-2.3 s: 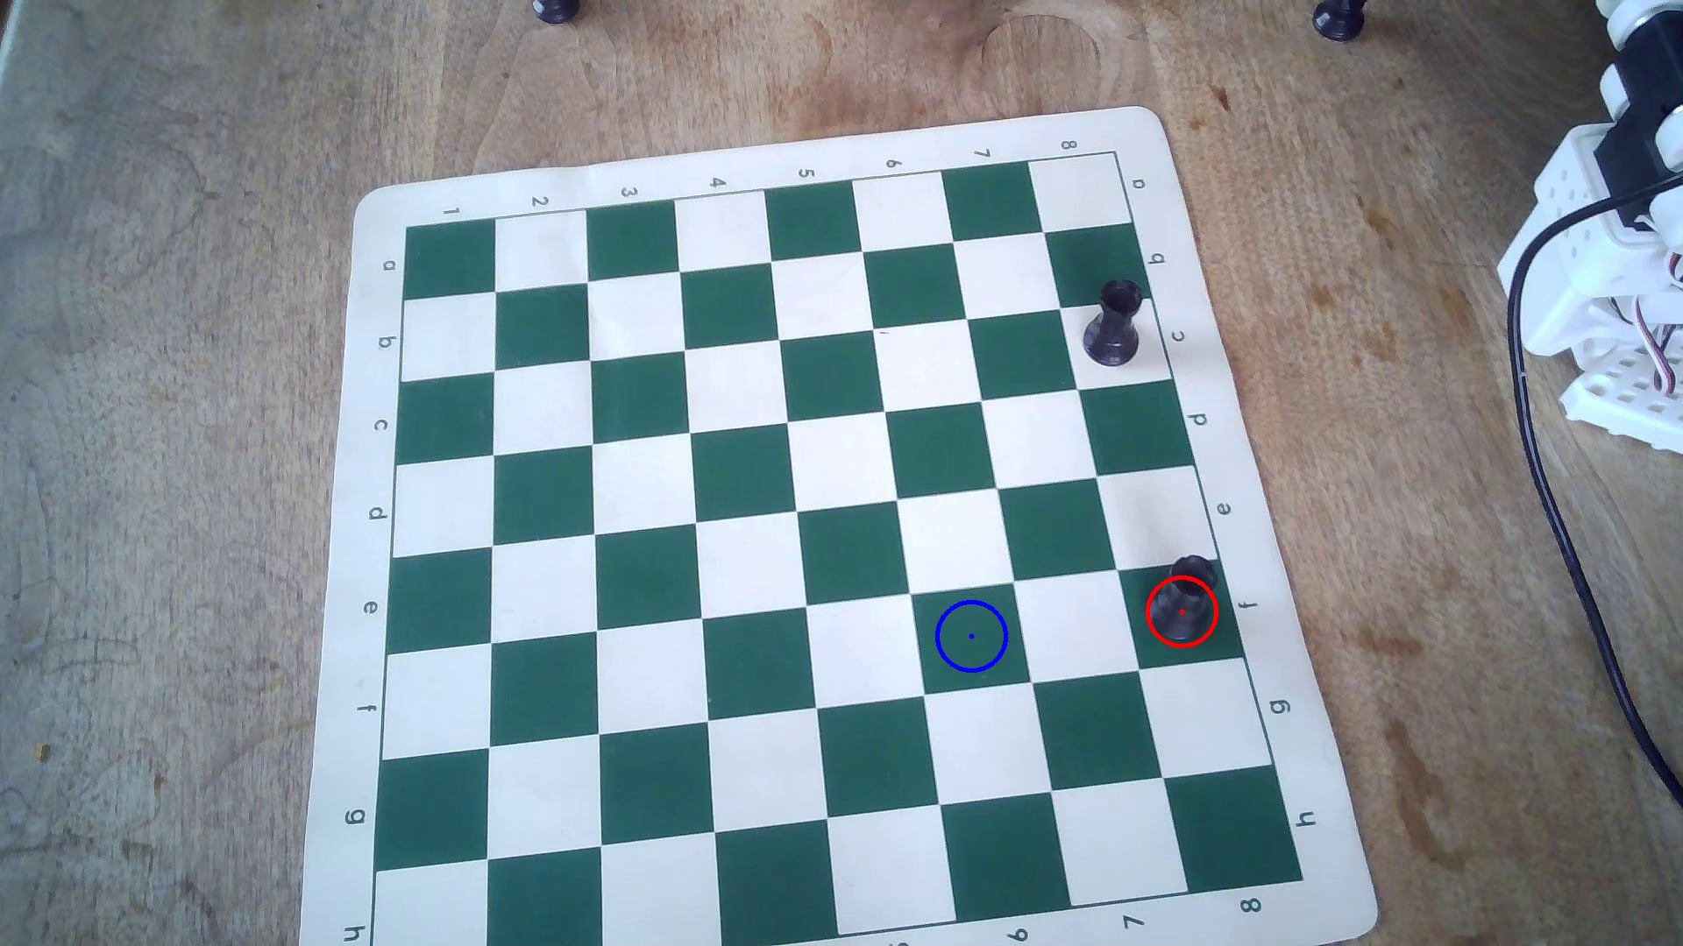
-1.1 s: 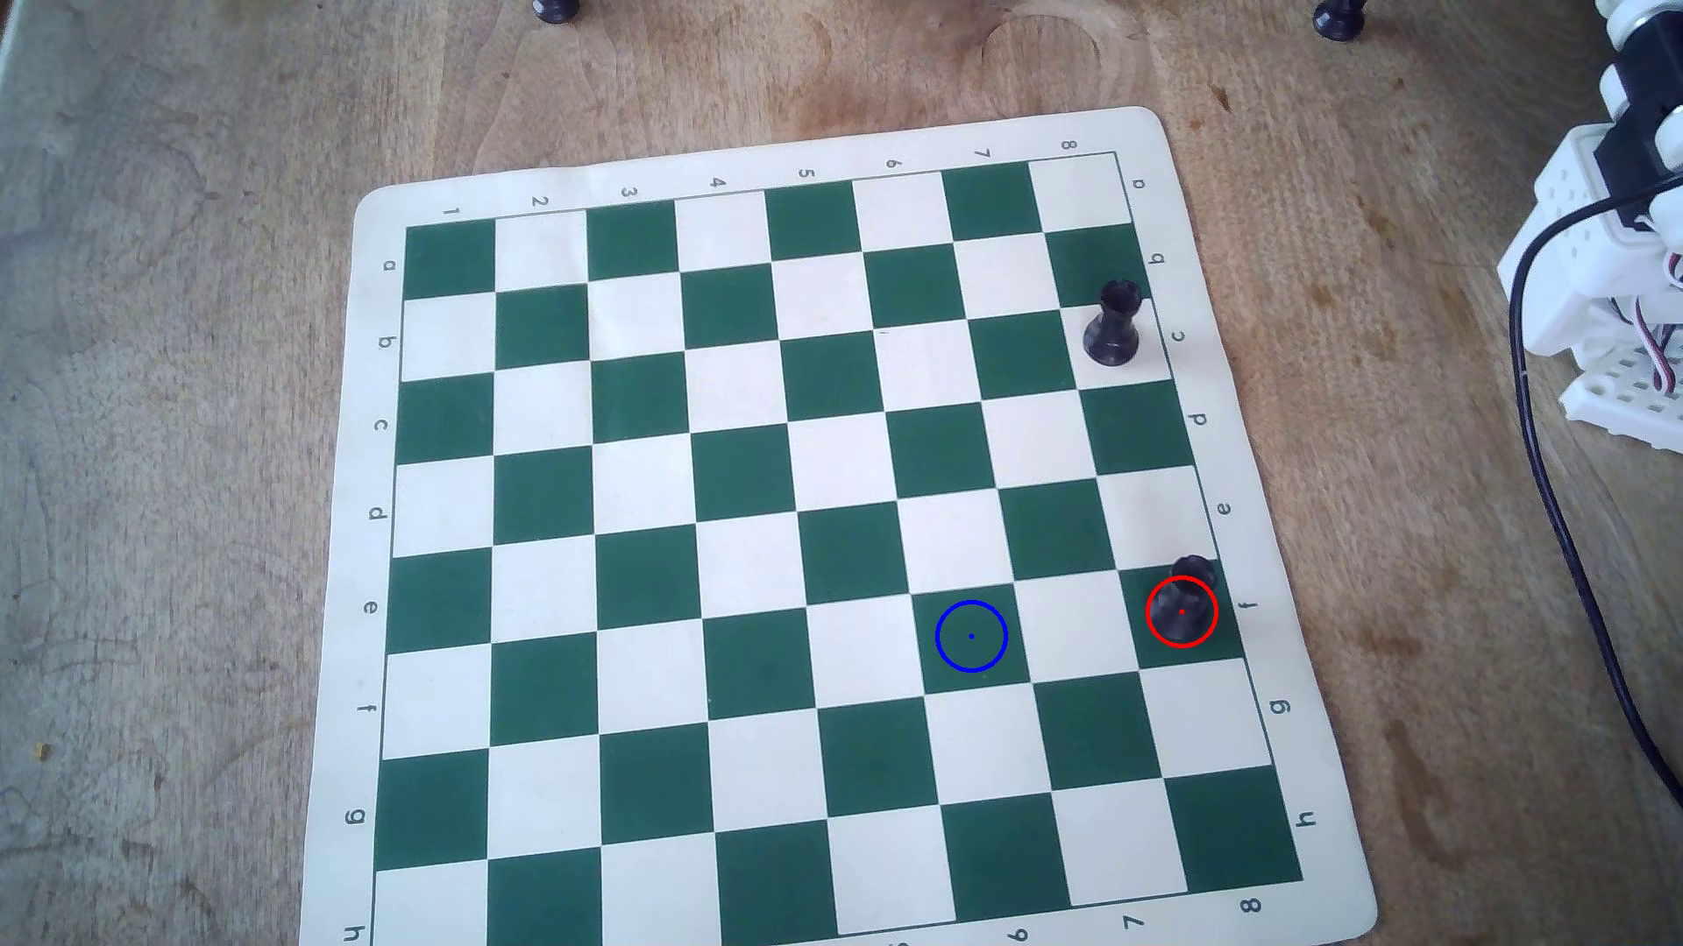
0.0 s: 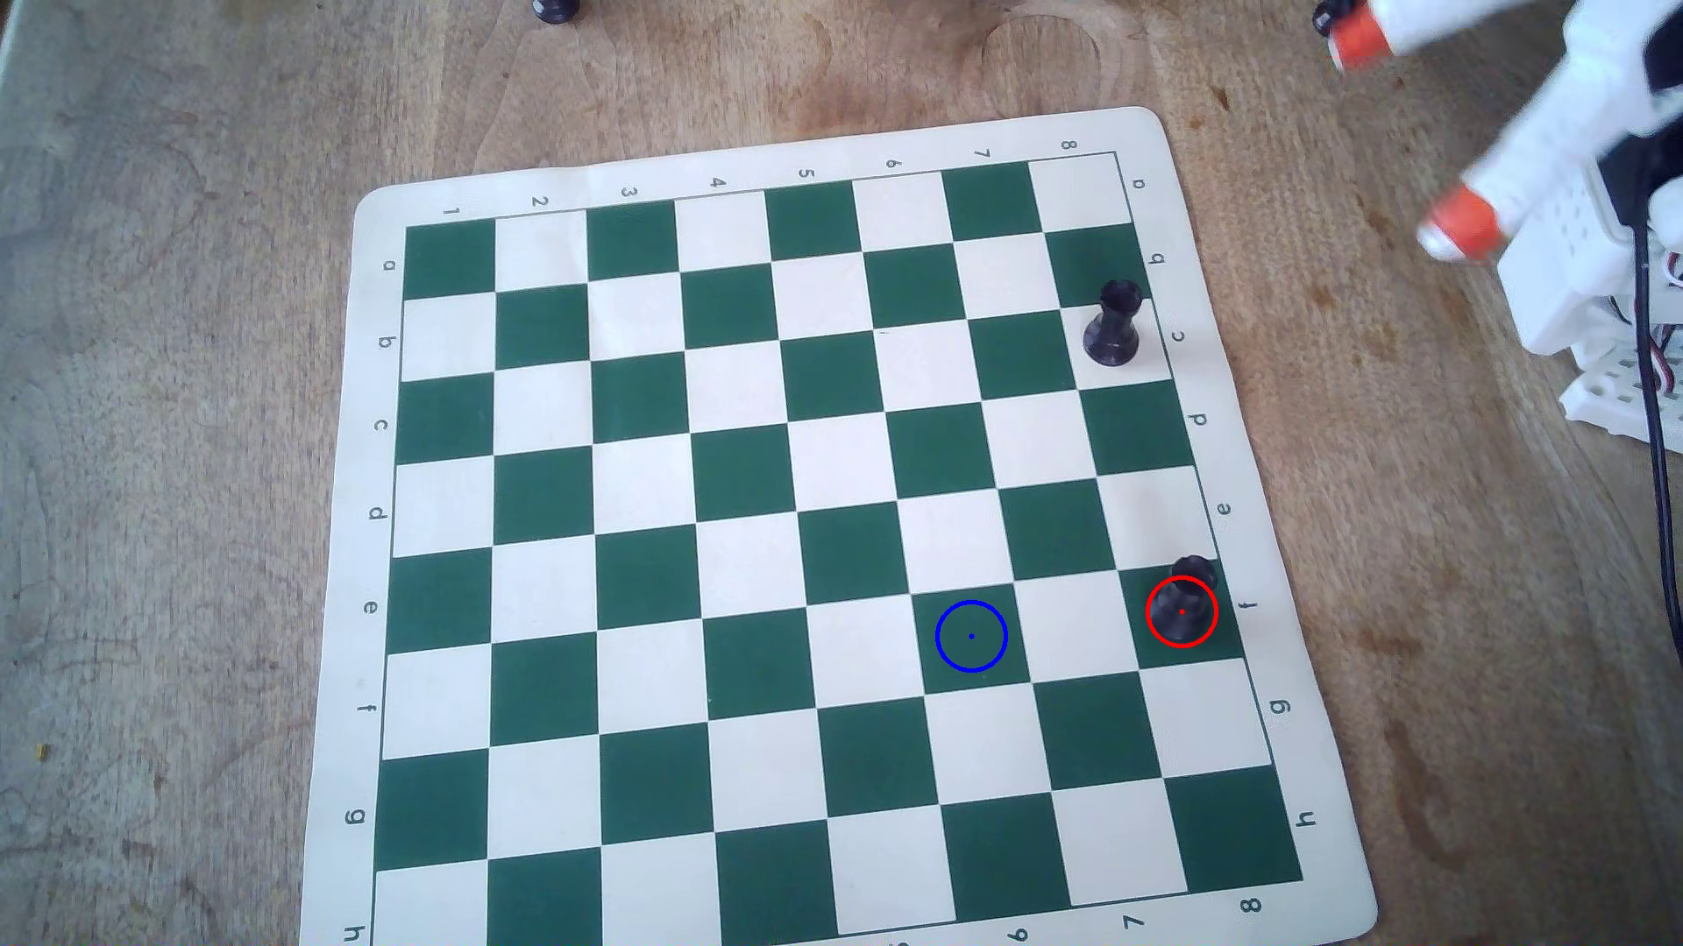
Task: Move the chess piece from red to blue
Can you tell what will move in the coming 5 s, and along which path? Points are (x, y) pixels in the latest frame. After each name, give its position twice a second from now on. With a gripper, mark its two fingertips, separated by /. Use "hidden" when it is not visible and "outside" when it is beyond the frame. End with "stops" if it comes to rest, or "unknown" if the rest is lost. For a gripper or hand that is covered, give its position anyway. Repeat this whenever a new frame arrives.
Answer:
black rook: (1186, 599) (1186, 599) (1186, 599) (1186, 599) (1186, 599) (1186, 599) (1186, 599) (1186, 599) (1187, 597) (1165, 493) (1047, 547)
gripper: (1322, 93)/(1358, 224) (1421, 323)/(1493, 427) (1332, 482)/(1400, 580) (1231, 542)/(1287, 633) (1181, 561)/(1227, 643) (1148, 553)/(1191, 634) (1168, 580)/(1211, 656) (1161, 580)/(1200, 648) (1173, 588)/(1185, 607) (1181, 477)/(1192, 498) (1000, 516)/(1008, 538)

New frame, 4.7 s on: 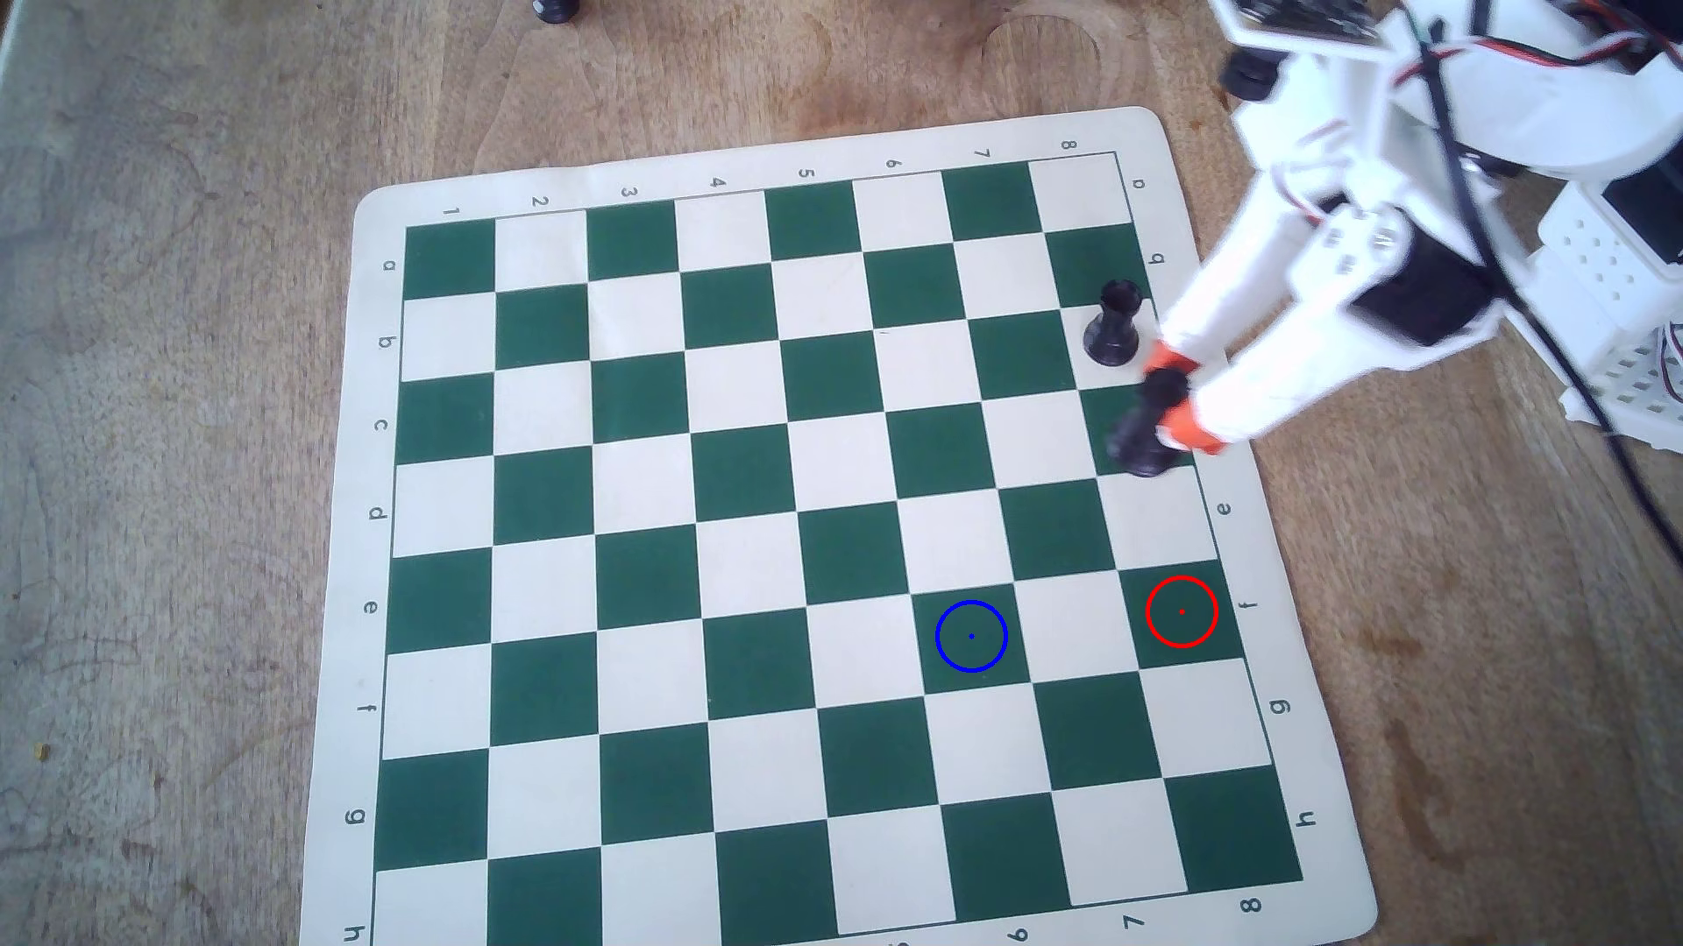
black rook: (1149, 426) (978, 628) stops
gripper: (1154, 403)/(1164, 424) (989, 613)/(996, 636) (956, 606)/(961, 628) (951, 610)/(955, 631) (955, 585)/(969, 674) (1270, 436)/(1326, 524) (1314, 291)/(1316, 294) outside outside outside outside

